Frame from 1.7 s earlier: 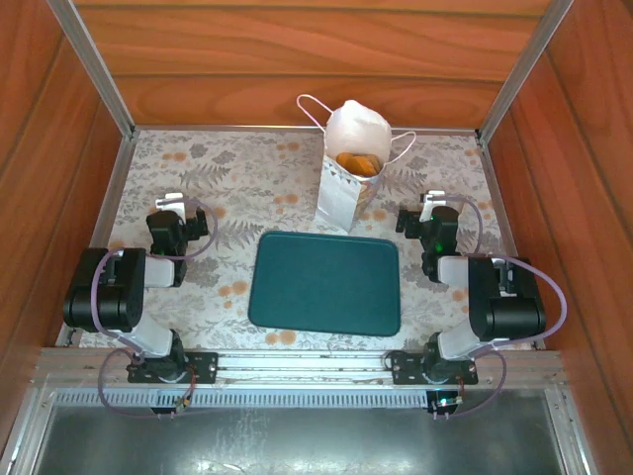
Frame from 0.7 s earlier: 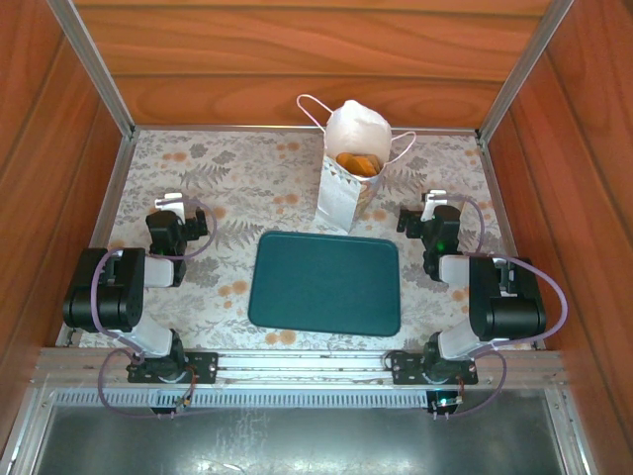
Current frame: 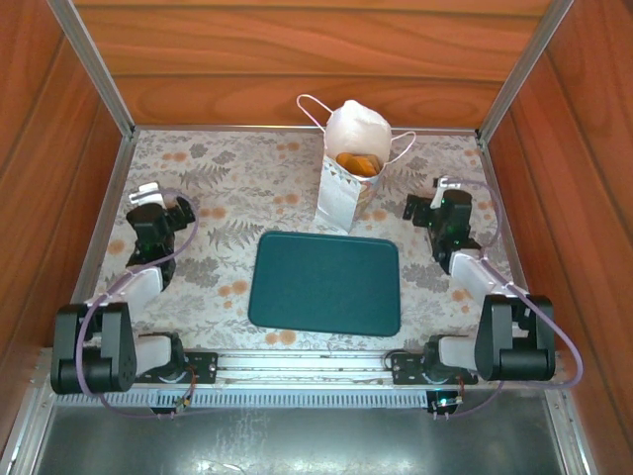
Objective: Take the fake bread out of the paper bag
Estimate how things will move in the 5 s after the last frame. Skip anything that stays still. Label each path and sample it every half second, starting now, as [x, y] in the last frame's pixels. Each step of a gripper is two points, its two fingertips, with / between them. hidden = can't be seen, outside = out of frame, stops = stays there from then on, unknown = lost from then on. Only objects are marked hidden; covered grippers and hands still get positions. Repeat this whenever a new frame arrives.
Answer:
patterned paper bag: [350, 169] [350, 169] [350, 169] [350, 169] [350, 169] [350, 169] [323, 167] [289, 165] [241, 171] [200, 190] [197, 202]
fake croissant bread: [355, 165] [355, 165] [355, 165] [355, 165] [355, 165] [355, 165] [327, 164] [292, 163] [243, 167] [201, 185] [201, 198]
robot's left gripper: [144, 204]/[180, 195] [159, 196]/[183, 178] [254, 139]/[266, 131] [301, 115]/[308, 106] [320, 101]/[323, 94] [324, 90]/[325, 88] [323, 80]/[323, 80] [272, 80]/[272, 80] [222, 87]/[222, 87] [144, 124]/[144, 124] [151, 146]/[151, 146]
robot's right gripper: [410, 196]/[443, 201] [398, 191]/[421, 206] [397, 186]/[409, 201] [396, 174]/[406, 188] [397, 161]/[407, 175] [400, 138]/[409, 153] [398, 127]/[399, 127] [359, 124]/[360, 125] [320, 130]/[321, 130] [260, 152]/[260, 153] [258, 154]/[267, 160]

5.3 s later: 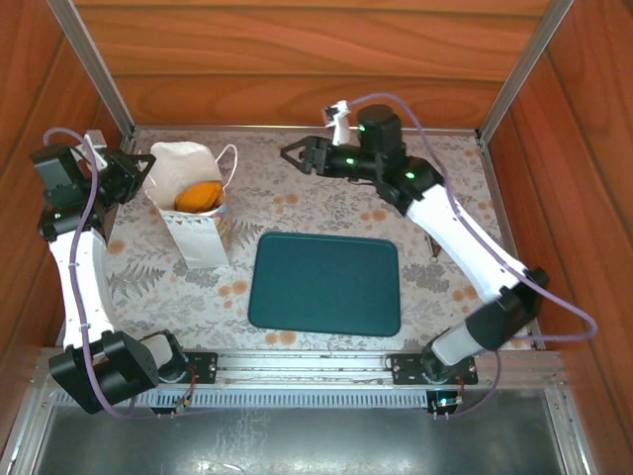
teal tray: [325, 283] [325, 283] [325, 283] [326, 277] [335, 249] [338, 239] [341, 233] stops
robot's right gripper: [283, 152]/[300, 156] [331, 232]/[351, 237] [322, 245]/[341, 248] [323, 233]/[342, 235] [331, 209]/[349, 210] [333, 195]/[351, 193] [335, 193]/[353, 196] [343, 190]/[360, 195] [367, 209]/[385, 215] [379, 248]/[398, 255] [348, 256]/[366, 260]

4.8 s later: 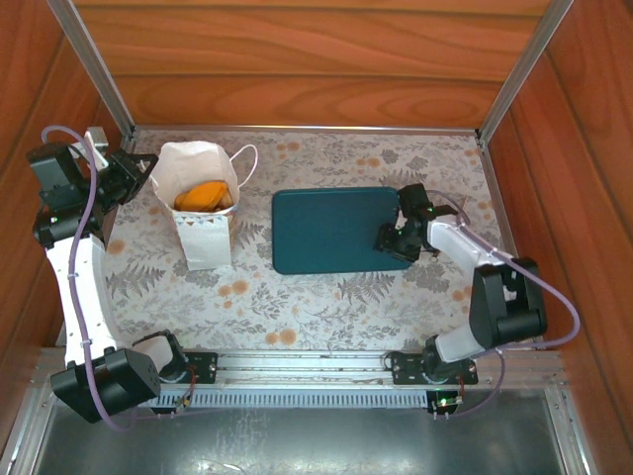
patterned paper bag: [198, 204] [198, 204] [198, 204] [200, 204] [201, 205] [202, 205] [202, 205] [192, 205] [184, 207] [198, 213] [208, 221]
fake croissant bread: [204, 197] [204, 197] [204, 197] [204, 197] [203, 198] [202, 197] [202, 196] [191, 196] [182, 198] [191, 199] hidden
robot's left gripper: [156, 157]/[156, 157] [156, 157]/[156, 157] [156, 157]/[156, 157] [158, 157]/[158, 157] [160, 155]/[160, 155] [161, 153]/[161, 153] [159, 149]/[159, 148] [138, 128]/[138, 128] [147, 140]/[147, 140] [202, 146]/[202, 146] [221, 166]/[221, 166]
robot's right gripper: [373, 248]/[391, 256] [319, 277]/[336, 277] [317, 273]/[333, 273] [312, 258]/[330, 259] [260, 180]/[279, 182] [241, 157]/[259, 159] [260, 148]/[261, 148] [253, 167]/[253, 167] [246, 196]/[246, 196] [273, 212]/[273, 212] [285, 234]/[286, 234]

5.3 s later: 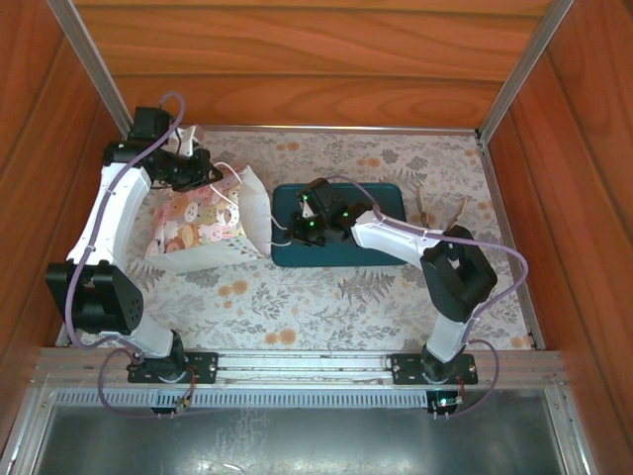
robot's left gripper: [221, 175]/[222, 175] [216, 179]/[216, 179] [219, 176]/[219, 176] [233, 180]/[233, 180] [246, 182]/[246, 182] [250, 187]/[250, 187] [256, 190]/[256, 190] [253, 188]/[253, 188] [251, 183]/[251, 183] stops
robot's right gripper: [283, 237]/[284, 237] [279, 242]/[280, 242] [283, 237]/[285, 238] [290, 241]/[294, 242] [314, 236]/[329, 241] [381, 228]/[397, 236] [427, 235]/[444, 247] [435, 234]/[459, 246] [425, 234]/[456, 243] [423, 235]/[454, 241] [420, 230]/[451, 236]

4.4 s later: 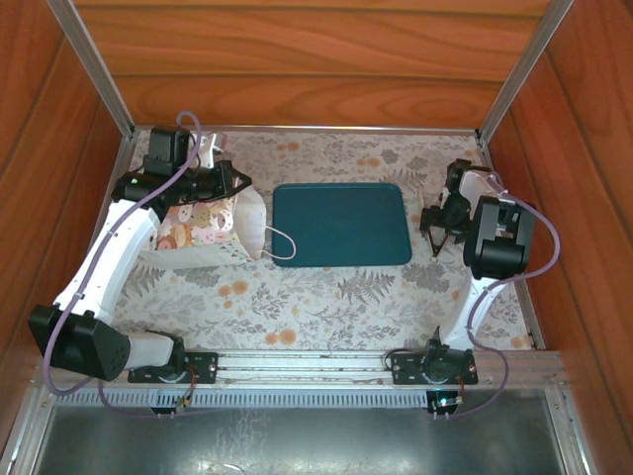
kitchen tongs: [440, 223] [441, 223] [442, 224] [443, 221] [441, 210] [409, 214] [359, 227] [299, 245] [265, 251] [256, 247] [257, 245]
robot's left gripper: [251, 180]/[251, 180] [251, 182]/[251, 182] [251, 182]/[251, 182] [251, 183]/[251, 183] [250, 183]/[250, 183] [244, 184]/[244, 184] [231, 187]/[231, 187] [228, 186]/[228, 186] [233, 190]/[233, 190] stops
robot's right gripper: [424, 236]/[454, 242] [420, 231]/[451, 237] [424, 230]/[451, 237] [429, 231]/[447, 235] [427, 222]/[444, 228] [414, 217]/[429, 223] [339, 251]/[350, 249] [289, 276]/[298, 270] [266, 265]/[276, 256] [259, 259]/[271, 245] [257, 255]/[267, 243]

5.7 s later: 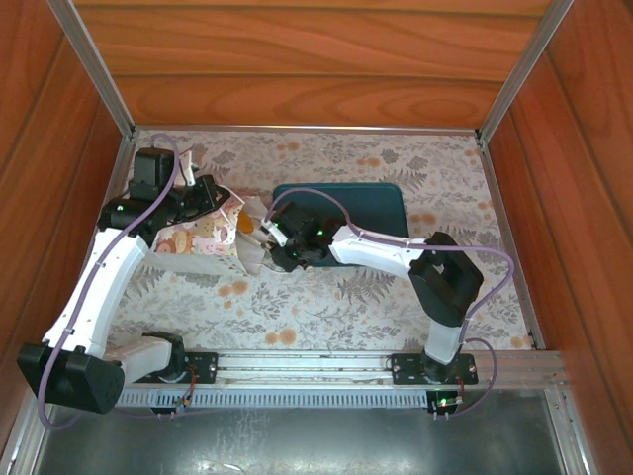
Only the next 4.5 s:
fake croissant bread: [238, 221] [242, 227] [241, 232] [235, 233] [242, 228] [253, 227] [307, 223] [335, 223] [354, 224] [354, 224]
kitchen tongs: [266, 245] [272, 249] [271, 251] [262, 252] [273, 251] [292, 254] [337, 260] [361, 256] [379, 248] [380, 229]
robot's right gripper: [274, 257]/[285, 247] [282, 268]/[295, 254] [282, 265]/[294, 247] [281, 261]/[287, 243] [289, 256]/[295, 243] [294, 268]/[302, 259] [334, 276]/[344, 272] [356, 257]/[366, 261] [373, 256]/[387, 263] [375, 239]/[394, 238]

